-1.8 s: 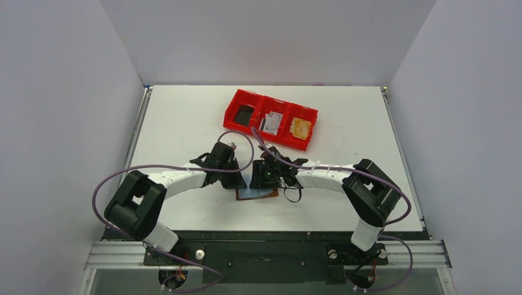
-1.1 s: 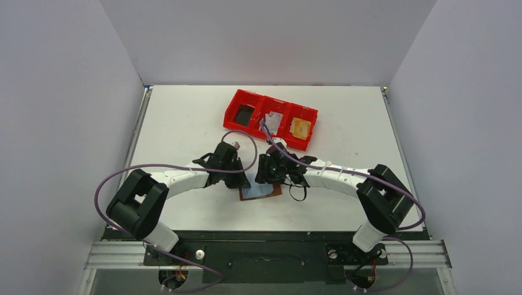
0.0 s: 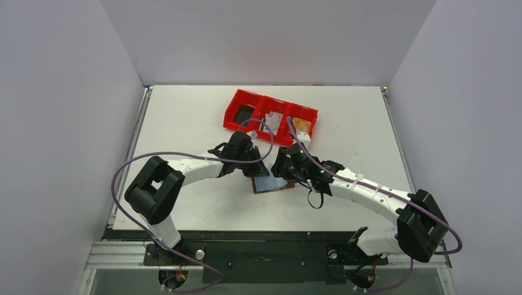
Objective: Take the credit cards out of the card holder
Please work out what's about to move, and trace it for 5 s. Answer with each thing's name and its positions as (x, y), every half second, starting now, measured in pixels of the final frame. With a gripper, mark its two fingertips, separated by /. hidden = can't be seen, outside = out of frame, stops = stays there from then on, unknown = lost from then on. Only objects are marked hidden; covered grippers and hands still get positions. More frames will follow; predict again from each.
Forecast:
robot's left gripper: (269, 174)/(270, 174) (279, 171)/(281, 171) (288, 164)/(291, 163) (290, 171)/(293, 170) (281, 179)/(284, 178) (271, 164)/(274, 163) (246, 166)/(249, 165) (246, 167)/(249, 166) stops
robot's right gripper: (273, 169)/(282, 170) (280, 167)/(289, 168) (285, 165)/(295, 167) (289, 168)/(299, 170) (285, 175)/(295, 176) (276, 174)/(286, 175) (262, 178)/(275, 179) (261, 179)/(275, 179) (262, 179)/(276, 179) (264, 180)/(274, 181) (264, 180)/(265, 180)

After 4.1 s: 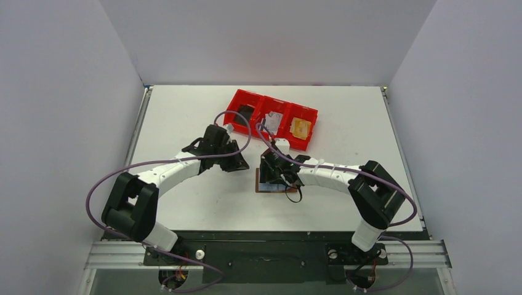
brown card holder with clear sleeves: (277, 180) (271, 179) (265, 179) (261, 178) (260, 178) (259, 178) (259, 178) (259, 178) (260, 178) stops
robot's left gripper: (245, 167)/(248, 166) (245, 168)/(248, 167) (244, 172)/(247, 171) (246, 178)/(249, 177) (246, 179)/(248, 178) (249, 178)/(254, 177) (253, 178)/(254, 178) (252, 177)/(253, 177) (261, 174)/(262, 173) (267, 176)/(268, 175) (270, 175)/(278, 174)
robot's right gripper: (262, 179)/(276, 179) (265, 180)/(272, 181) (262, 180)/(264, 180) (259, 180)/(260, 180) (257, 180)/(259, 180) (257, 179)/(258, 180) (257, 179)/(259, 180) (261, 175)/(269, 176) (272, 175)/(274, 175) (275, 181)/(277, 181) (276, 181)/(278, 181)

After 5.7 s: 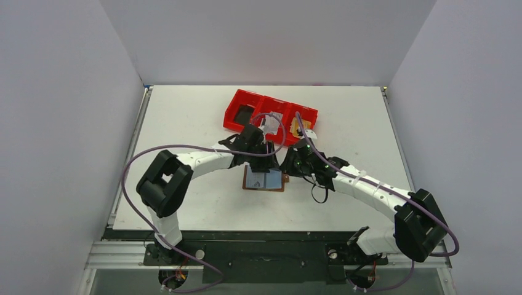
silver-white credit card: (255, 178) (255, 178) (255, 178) (258, 177) (261, 175) (263, 174) stops
robot's left gripper: (270, 171)/(280, 169) (245, 169)/(252, 167) (247, 174)/(250, 173) (250, 176)/(251, 176) (253, 175)/(254, 175) stops
robot's right gripper: (280, 168)/(284, 168) (262, 175)/(267, 176) (259, 176)/(264, 177) (261, 175)/(266, 176) (263, 171)/(268, 173) (267, 171)/(269, 172) (269, 171)/(270, 172) (269, 171)/(271, 173) (271, 171)/(271, 172) (275, 173)/(276, 174) (275, 174)/(277, 175)

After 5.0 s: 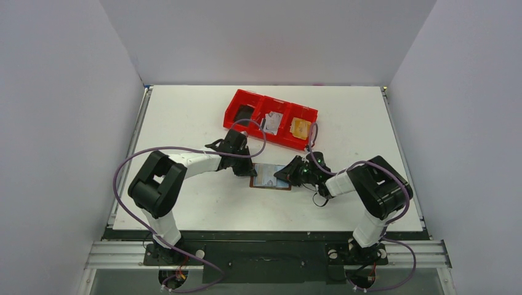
silver-white credit card: (267, 175) (267, 175) (266, 175) (265, 175) (263, 175) (265, 176) (269, 177) (273, 177) (279, 177) (283, 172) (278, 161)
robot's left gripper: (255, 175)/(256, 174) (255, 175)/(256, 174) (255, 175)/(256, 174) (255, 175)/(256, 175) (255, 175)/(256, 175) (255, 175)/(256, 175) (255, 175)/(256, 175) (255, 175)/(256, 175) (255, 175)/(256, 174) (249, 178)/(254, 177) (256, 161)/(264, 157)
robot's right gripper: (275, 174)/(277, 175) (274, 174)/(275, 175) (273, 174)/(274, 176) (272, 173)/(273, 175) (271, 174)/(272, 176) (273, 175)/(273, 176) (278, 176)/(279, 177) (282, 177)/(283, 178) (288, 177)/(289, 178) (289, 172)/(290, 173) (284, 160)/(285, 161)

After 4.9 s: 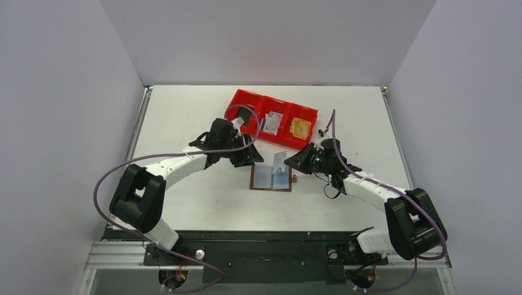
silver-white credit card: (279, 162) (271, 155) (266, 152) (264, 148) (265, 135) (268, 122) stops
robot's left gripper: (255, 163)/(263, 160) (261, 155)/(267, 150) (265, 152)/(268, 148) (266, 151)/(266, 150) (265, 128)/(266, 128) (267, 118)/(268, 118) (267, 118)/(273, 115) (261, 114)/(269, 111) (234, 132)/(244, 129) (222, 156)/(232, 153) (222, 158)/(232, 155)
robot's right gripper: (285, 161)/(286, 162) (277, 154)/(278, 154) (273, 151)/(274, 152) (271, 149)/(279, 157) (285, 150)/(299, 157) (291, 152)/(305, 159) (291, 153)/(306, 160) (287, 157)/(303, 164) (262, 167)/(280, 169) (260, 178)/(274, 178) (260, 178)/(271, 177)

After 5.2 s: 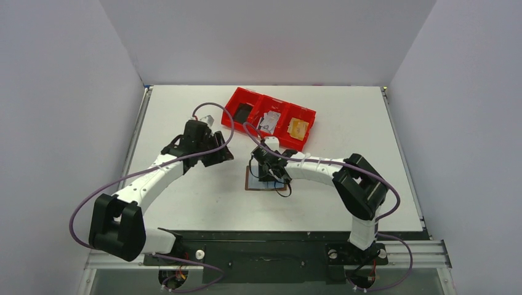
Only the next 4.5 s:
brown card holder with clear sleeves: (266, 178) (256, 183) stops
robot's left gripper: (223, 160)/(232, 157) (228, 173)/(234, 171) (240, 179)/(242, 179) (243, 180)/(245, 180) (242, 181)/(247, 180) (243, 182)/(248, 181) (243, 183)/(248, 182) (241, 186)/(247, 184) stops
robot's right gripper: (262, 178)/(265, 178) (255, 184)/(256, 184) stops

